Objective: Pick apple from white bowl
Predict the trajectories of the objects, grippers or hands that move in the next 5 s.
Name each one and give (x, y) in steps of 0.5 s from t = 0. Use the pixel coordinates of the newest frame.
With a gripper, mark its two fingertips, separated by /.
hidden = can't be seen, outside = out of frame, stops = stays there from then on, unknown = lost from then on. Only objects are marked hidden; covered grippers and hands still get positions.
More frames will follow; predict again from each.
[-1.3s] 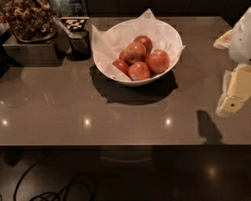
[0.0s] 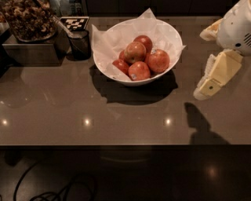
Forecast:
robot gripper with yellow fingers: (202, 36)/(197, 96) (181, 37)/(178, 86) (169, 48)/(167, 76) (162, 46)/(158, 71) (152, 40)/(149, 66) (154, 37)/(151, 63) (156, 35)/(152, 60) (157, 40)/(152, 66) (158, 45)/(153, 69) (158, 48)/(153, 72) (158, 48)/(152, 73)

